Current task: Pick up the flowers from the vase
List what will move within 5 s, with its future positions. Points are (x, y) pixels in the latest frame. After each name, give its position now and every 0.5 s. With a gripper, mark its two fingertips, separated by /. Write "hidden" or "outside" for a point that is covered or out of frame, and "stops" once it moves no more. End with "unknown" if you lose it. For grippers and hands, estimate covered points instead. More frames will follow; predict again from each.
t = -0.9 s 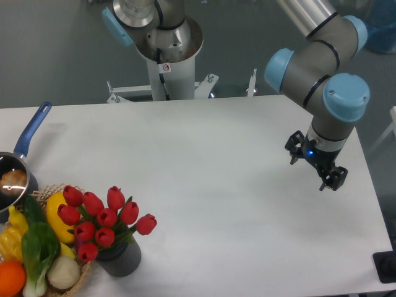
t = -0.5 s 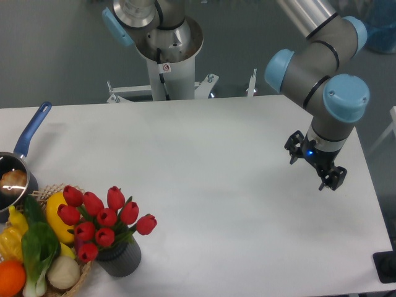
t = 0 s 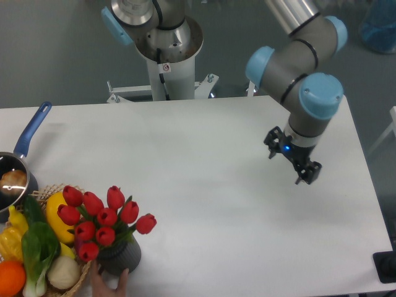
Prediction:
red tulip bouquet: (105, 223) (118, 197) (125, 183) (125, 183) (123, 182) (115, 178) (109, 176) (104, 176) (97, 161) (96, 142) (129, 137)
dark gray ribbed vase: (117, 251) (126, 230) (131, 218) stops
gripper: (300, 182)/(275, 158) (268, 171)/(244, 148) (234, 172)/(210, 146) (176, 184)/(156, 154) (147, 196)/(128, 162) (135, 203)/(117, 168) (126, 189)/(126, 189) (126, 187)/(126, 187) (118, 171)/(118, 171) (111, 152)/(111, 152) (129, 144)/(129, 144)

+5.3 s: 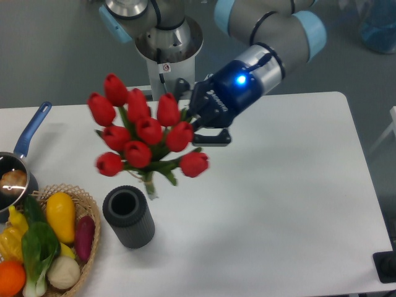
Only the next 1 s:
red tulip bouquet: (147, 134) (212, 160) (233, 182)
gripper: (162, 144)/(162, 144) (226, 164)/(226, 164) (252, 177)/(252, 177)

